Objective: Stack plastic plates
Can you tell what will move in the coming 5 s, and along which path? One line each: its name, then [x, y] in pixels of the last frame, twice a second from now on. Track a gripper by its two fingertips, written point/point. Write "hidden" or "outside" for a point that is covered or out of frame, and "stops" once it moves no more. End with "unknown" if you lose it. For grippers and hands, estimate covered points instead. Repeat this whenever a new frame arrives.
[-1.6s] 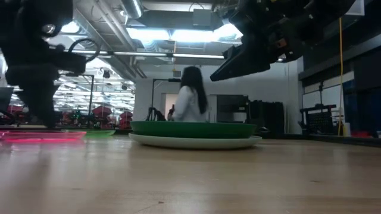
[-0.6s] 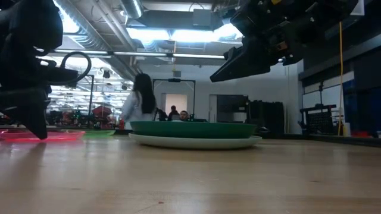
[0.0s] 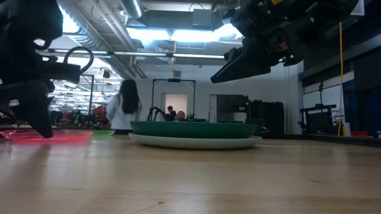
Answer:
translucent pink plate: [47, 136] [92, 102] [135, 77] [169, 77] [192, 91] [196, 102] [196, 106] hidden hidden hidden hidden
robot's left gripper: [50, 136]/[50, 136] [89, 97]/[89, 97] [135, 50]/[135, 50] [165, 60]/[165, 60] [190, 75]/[190, 75] [195, 92]/[195, 92] [193, 95]/[193, 95] [188, 100]/[189, 100] [170, 78]/[171, 77] [122, 98]/[124, 101] [111, 106]/[115, 110]
robot's right gripper: [218, 78]/[213, 80] [218, 78]/[213, 79] [217, 78]/[213, 79] [226, 59]/[221, 61] [261, 51]/[255, 54] [271, 72]/[264, 73] [270, 79]/[264, 80] [270, 78]/[264, 79] [269, 77]/[263, 79] [267, 75]/[261, 77] [266, 73]/[260, 75]

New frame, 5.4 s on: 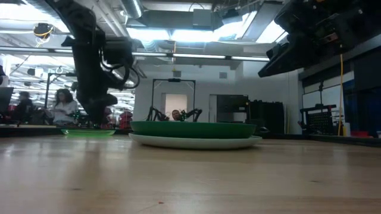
translucent green plate: [88, 133] [88, 133] [88, 133] [88, 132] [87, 131] [94, 128] [113, 115] [141, 97] [168, 82] [188, 85] [197, 107]
robot's left gripper: [95, 120]/[99, 124] [92, 126]/[97, 130] [88, 132]/[94, 135] [91, 134]/[94, 135] [94, 135]/[94, 135] [103, 127]/[103, 127] [117, 105]/[117, 105] [144, 80]/[144, 80] [161, 58]/[161, 58] [190, 69]/[190, 69] [189, 83]/[190, 83]

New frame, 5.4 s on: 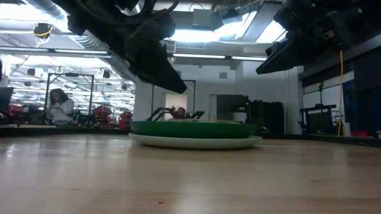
translucent green plate: hidden hidden hidden hidden hidden hidden hidden hidden hidden [201, 94] [204, 107]
robot's left gripper: [184, 91]/[185, 89] [173, 81]/[176, 80] [159, 72]/[162, 70] [159, 73]/[162, 70] [159, 74]/[161, 72] stops
robot's right gripper: [263, 70]/[258, 72] [247, 66]/[247, 67] [233, 79]/[236, 79] [215, 109]/[219, 109] [203, 124]/[209, 125] [201, 132]/[206, 134] [203, 134]/[205, 135] [202, 128]/[202, 128] [205, 95]/[205, 95] [212, 81]/[212, 81] [207, 93]/[207, 93]

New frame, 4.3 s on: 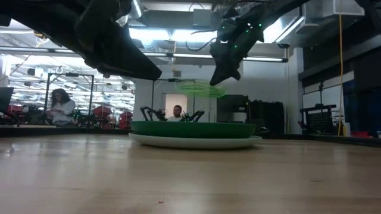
translucent green plate: [201, 89] [203, 102] [205, 115] hidden hidden hidden hidden hidden hidden hidden hidden
robot's left gripper: [158, 76]/[161, 74] [158, 76]/[161, 74] [158, 76]/[161, 74] [158, 77]/[160, 75] [172, 66]/[173, 64] [169, 59]/[168, 58] [132, 66]/[131, 63] [113, 67]/[111, 63] [107, 65]/[106, 62] [104, 60]/[102, 56] [100, 55]/[99, 53]
robot's right gripper: [211, 83]/[211, 83] [206, 85]/[206, 85] [208, 104]/[208, 104] [204, 102]/[204, 105] [211, 68]/[209, 73] [249, 66]/[247, 70] [268, 49]/[265, 55] [281, 64]/[277, 70] [293, 61]/[289, 66] [292, 66]/[290, 71] [290, 78]/[289, 80]

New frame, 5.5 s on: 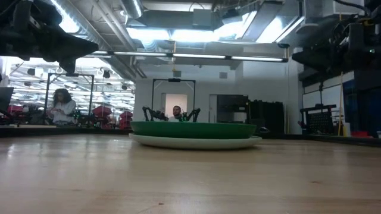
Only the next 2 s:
robot's right gripper: [292, 58]/[292, 58] [292, 67]/[292, 68] stops

